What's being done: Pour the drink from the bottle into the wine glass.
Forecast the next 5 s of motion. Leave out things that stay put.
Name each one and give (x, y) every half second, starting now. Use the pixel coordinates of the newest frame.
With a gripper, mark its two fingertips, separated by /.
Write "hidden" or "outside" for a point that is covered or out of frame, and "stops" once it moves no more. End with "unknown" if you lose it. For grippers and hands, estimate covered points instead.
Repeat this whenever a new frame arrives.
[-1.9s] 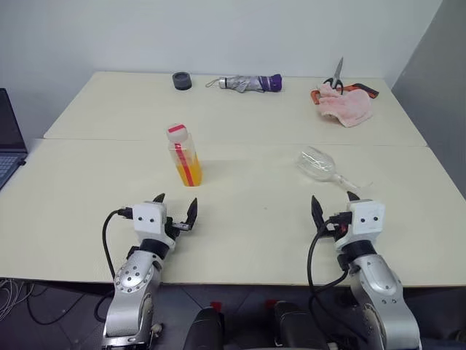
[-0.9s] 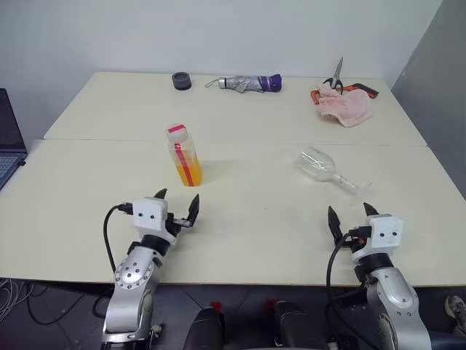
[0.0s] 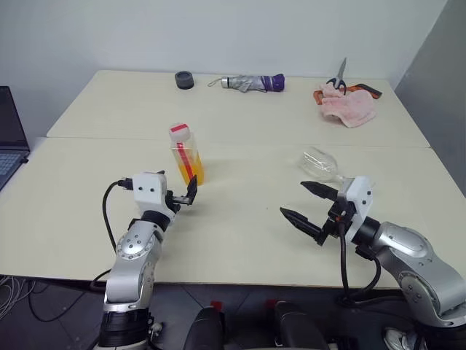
clear bottle of orange drink: (186, 158) (186, 158) (186, 158) (186, 158) (186, 158) (188, 159) (204, 167) (238, 181) (269, 194) stops
white bottle cap with red stripe: (178, 132) (178, 132) (178, 132) (178, 132) (178, 132) (182, 133) (201, 142) (238, 157) (272, 171) (275, 174) (276, 173)
left gripper: (164, 171)/(196, 175) (168, 163)/(202, 167) (169, 151)/(204, 154) (173, 142)/(207, 145) (172, 138)/(207, 141) (175, 139)/(201, 141) (196, 147)/(217, 151) (241, 161)/(254, 173) (280, 174)/(288, 192) (283, 176)/(290, 197) (284, 175)/(290, 195)
right gripper: (280, 208)/(300, 183) (277, 219)/(294, 190) (276, 218)/(292, 188) (274, 215)/(289, 185) (274, 212)/(289, 182) (273, 211)/(287, 181) (272, 206)/(288, 176) (275, 198)/(294, 168) (268, 192)/(290, 163) (261, 186)/(282, 159) (265, 185)/(281, 157)

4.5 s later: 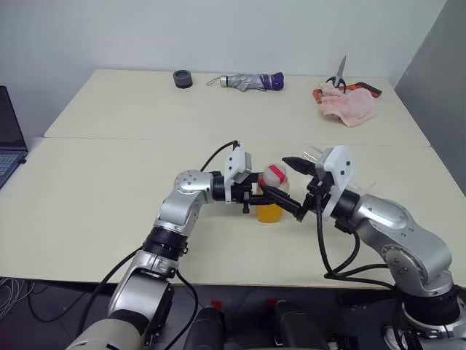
clear bottle of orange drink: (272, 197) (272, 196) (273, 194) (272, 194) (271, 193) (270, 192) (269, 192) (269, 188) (269, 187) (270, 187) (271, 190)
white bottle cap with red stripe: (275, 174) (276, 173) (276, 172) (275, 170) (275, 169) (273, 169) (274, 170) (274, 166) stops
left gripper: (283, 176)/(290, 197) (284, 175)/(290, 195) (284, 173)/(291, 194) (284, 172)/(290, 192) (283, 172)/(289, 191) (281, 171)/(287, 191) (280, 172)/(287, 192) (281, 168)/(287, 188) (282, 166)/(288, 186) (282, 167)/(288, 187) (282, 171)/(289, 191)
right gripper: (261, 186)/(282, 159) (265, 185)/(281, 157) (270, 185)/(281, 156) (262, 177)/(284, 150) (253, 171)/(280, 150) (256, 170)/(272, 154) (263, 178)/(274, 152) (255, 176)/(280, 152) (252, 165)/(282, 147) (258, 160)/(275, 149) (264, 176)/(267, 154)

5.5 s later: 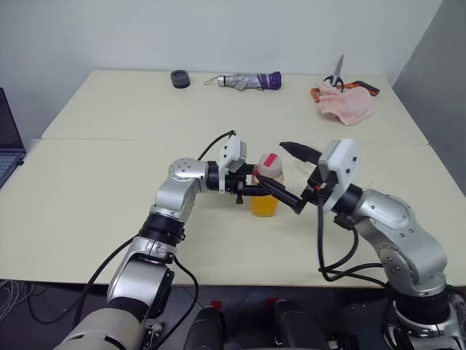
right gripper: (256, 175)/(280, 144) (257, 170)/(283, 142) (261, 169)/(287, 142) (276, 163)/(303, 138) (275, 179)/(298, 151) (252, 170)/(277, 141) (252, 162)/(278, 135) (254, 163)/(279, 137) (256, 164)/(281, 139) (257, 166)/(282, 140) (254, 171)/(277, 145)

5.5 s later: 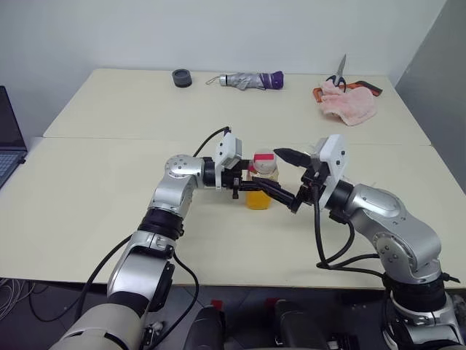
clear bottle of orange drink: (261, 183) (262, 183) (263, 183) (263, 183) (255, 181) (250, 176) (183, 148) (146, 146) (144, 146) stops
white bottle cap with red stripe: (265, 160) (266, 160) (265, 157) (306, 146) (360, 188) (368, 225) (368, 225) hidden hidden hidden hidden
left gripper: (272, 164)/(278, 184) (273, 164)/(279, 184) (274, 164)/(280, 183) (274, 164)/(280, 183) (266, 161)/(273, 180) (259, 156)/(267, 174) (175, 128)/(197, 135) (134, 128)/(155, 129) (128, 143)/(155, 145) (122, 158)/(154, 161) (152, 174)/(183, 182)
right gripper: (251, 177)/(273, 150) (249, 172)/(268, 146) (250, 162)/(263, 143) (292, 146)/(305, 134) (347, 185)/(362, 180) (353, 200)/(383, 190) (256, 191)/(274, 161) (214, 190)/(231, 161) (226, 198)/(242, 169) (237, 205)/(253, 176) (265, 202)/(282, 175)

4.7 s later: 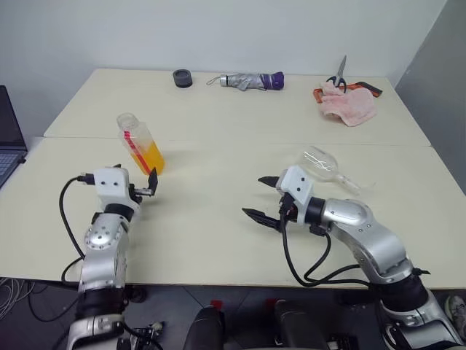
clear wine glass: (331, 170) (331, 170) (331, 170) (331, 170) (322, 161) (274, 124) (251, 121) (255, 146) (257, 157) (249, 157) (229, 150)
left gripper: (119, 164)/(154, 167) (177, 174)/(204, 188) (239, 174)/(257, 201) (258, 177)/(274, 206) (256, 177)/(273, 206) (223, 173)/(244, 196) (191, 166)/(212, 187) (190, 170)/(208, 193) (193, 181)/(208, 205) (191, 180)/(207, 203) (185, 175)/(203, 198)
right gripper: (242, 209)/(258, 179) (281, 198)/(298, 171) (322, 189)/(337, 163) (335, 186)/(348, 167) (326, 176)/(331, 169) (273, 143)/(279, 139) (245, 136)/(250, 135) (247, 158)/(252, 156) (248, 169)/(254, 168) (240, 170)/(246, 169) (221, 164)/(227, 163)

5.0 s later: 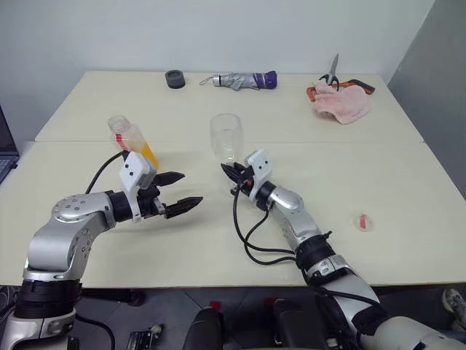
clear wine glass: (229, 150) (230, 155) (232, 162) (233, 164) (234, 165) (234, 166) (234, 166) (233, 165) (229, 160) (224, 156) (224, 155)
left gripper: (185, 175)/(203, 198) (185, 173)/(203, 196) (186, 171)/(204, 195) (186, 170)/(204, 193) (185, 167)/(205, 191) (173, 175)/(197, 194) (138, 191)/(169, 199) (156, 188)/(184, 201) (160, 188)/(187, 204) (164, 189)/(190, 207) (165, 189)/(190, 207)
right gripper: (221, 164)/(227, 163) (221, 169)/(228, 167) (224, 175)/(230, 174) (228, 183)/(244, 174) (237, 191)/(255, 174) (253, 208)/(270, 184) (261, 225)/(276, 196) (247, 201)/(265, 183) (235, 188)/(248, 176) (223, 176)/(231, 170) (218, 171)/(224, 168)

